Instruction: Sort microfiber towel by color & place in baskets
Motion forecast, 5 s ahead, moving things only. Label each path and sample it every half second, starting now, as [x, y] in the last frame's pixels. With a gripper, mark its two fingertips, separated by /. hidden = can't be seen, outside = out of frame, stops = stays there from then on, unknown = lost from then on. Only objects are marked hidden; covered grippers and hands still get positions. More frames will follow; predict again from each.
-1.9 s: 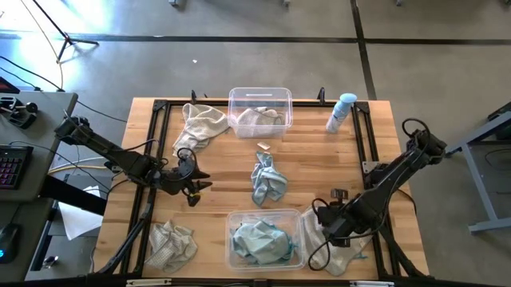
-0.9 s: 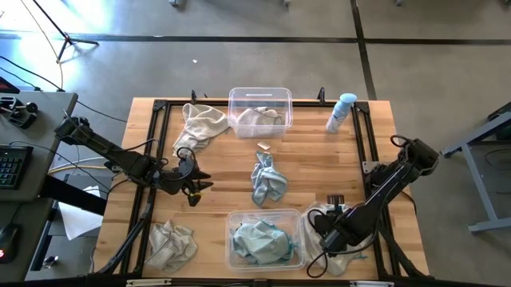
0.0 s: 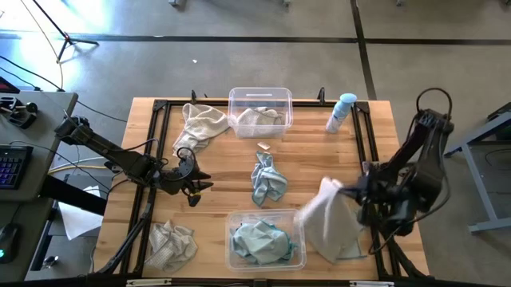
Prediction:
white waffle towel: [330, 221] [316, 163] [317, 166] [306, 133] [290, 112] [270, 98] [263, 101] [260, 109] stops
robot's left gripper: [211, 178]/[213, 184] [211, 177]/[213, 183] [211, 176]/[213, 182] [211, 176]/[213, 182] [212, 176]/[214, 182] [212, 176]/[214, 182] [212, 175]/[214, 182] [212, 175]/[214, 182] [212, 174]/[214, 181] [212, 171]/[214, 177] [212, 163]/[215, 169]
robot's right gripper: [339, 190]/[339, 190] [343, 153]/[343, 153] [335, 133]/[335, 133] [330, 92]/[330, 92] [299, 67]/[299, 67] [274, 65]/[274, 65] [262, 94]/[262, 94] [267, 109]/[270, 106] [287, 110]/[290, 105] [312, 144]/[312, 143] [313, 168]/[313, 168]

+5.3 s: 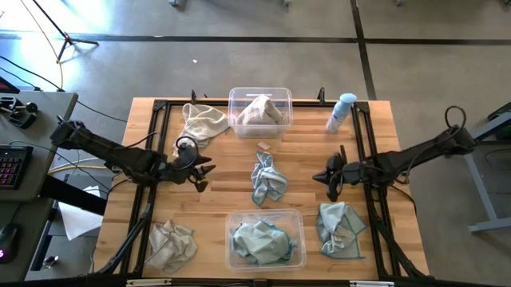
cream microfiber towel: [200, 128] [200, 128] [200, 128] [200, 128] [201, 129] [209, 121] [234, 94] [252, 95] [259, 104] [260, 109] [260, 110]
robot's left gripper: [212, 160]/[216, 165] [203, 141]/[208, 144] [194, 133]/[200, 135] [196, 137]/[200, 138] [197, 131]/[197, 131] [202, 109]/[202, 109] [231, 76]/[231, 76] [253, 68]/[253, 68] [256, 91]/[256, 91] [260, 107]/[260, 107] [260, 109]/[262, 111]

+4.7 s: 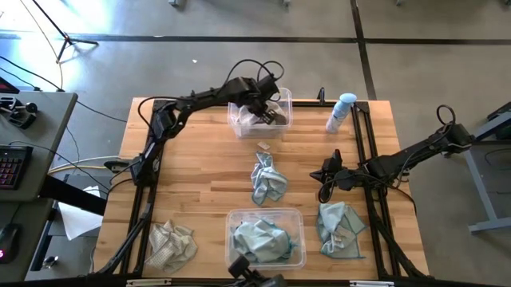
light blue towel with tag: [267, 179] [267, 179] [267, 179] [267, 179] [267, 179] [267, 179] [267, 179] [267, 179] [268, 178] [274, 163] [279, 163]
robot's left gripper: [260, 110]/[261, 110] [259, 107]/[263, 110] [257, 106]/[261, 111] [250, 133]/[253, 139] [218, 154]/[220, 160] [214, 161]/[215, 166] stops
robot's right gripper: [310, 175]/[310, 175] [310, 175]/[310, 175] [310, 175]/[310, 175] [309, 175]/[309, 175] [301, 174]/[302, 171] [285, 168]/[288, 160] [271, 176]/[273, 166] [273, 183]/[274, 173] [273, 175]/[273, 174] [281, 159]/[281, 159] [289, 160]/[289, 159]

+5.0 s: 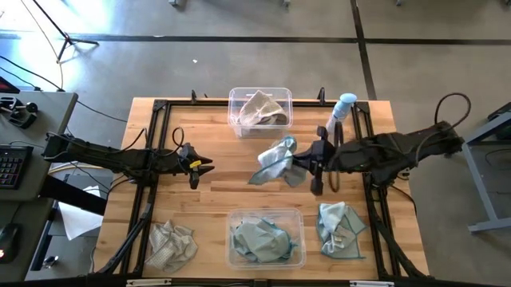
light blue towel with tag: [279, 163] [276, 182] [267, 200] [258, 215] [256, 225] [258, 230] [262, 234] stops
robot's right gripper: [289, 160]/[289, 159] [290, 175]/[290, 175] [280, 193]/[280, 193] [269, 212]/[269, 212] [260, 221]/[260, 221] [265, 221]/[265, 221] [275, 233]/[275, 233] [277, 240]/[277, 233] [283, 224]/[283, 216] [286, 195]/[286, 195] [296, 179]/[296, 179]

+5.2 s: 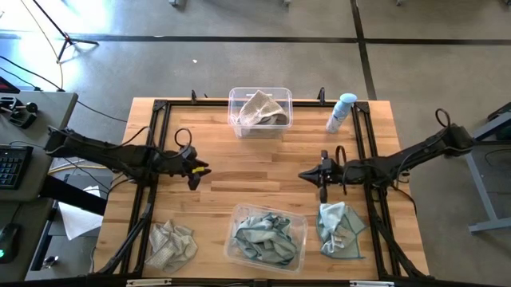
beige waffle towel: [171, 246] [171, 246] [171, 246] [171, 246] [171, 246] [173, 243] [178, 234] [203, 188] [232, 134] [245, 93] [250, 84]
robot's left gripper: [209, 166]/[211, 171] [195, 188]/[198, 192] [176, 219]/[180, 222] [160, 249]/[165, 252] [165, 248]/[170, 252] [169, 241]/[170, 242] [174, 213]/[174, 213] [196, 168]/[196, 168] [227, 116]/[227, 116] [236, 54]/[236, 54] [259, 56]/[259, 56]

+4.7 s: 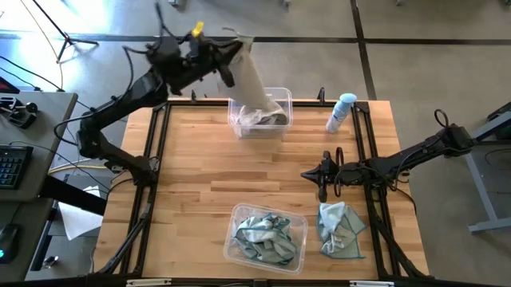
beige waffle towel: [248, 77] [251, 88] [255, 99] [257, 108] stops
robot's left gripper: [240, 41]/[240, 41] [265, 65]/[265, 65] [269, 97]/[269, 97] [265, 104]/[266, 104] [262, 107]/[266, 110] [255, 95]/[260, 99] [247, 116]/[250, 121] [220, 146]/[220, 147] [207, 162]/[207, 162] [206, 166]/[206, 166] [206, 167]/[206, 167]
robot's right gripper: [301, 175]/[301, 175] [301, 175]/[301, 175] [301, 175]/[301, 175] [302, 176]/[302, 176] [302, 176]/[302, 176] [303, 175]/[303, 175] [303, 174]/[303, 174] [301, 173]/[301, 173] [302, 170]/[302, 170] [322, 172]/[322, 172] [342, 202]/[342, 202]

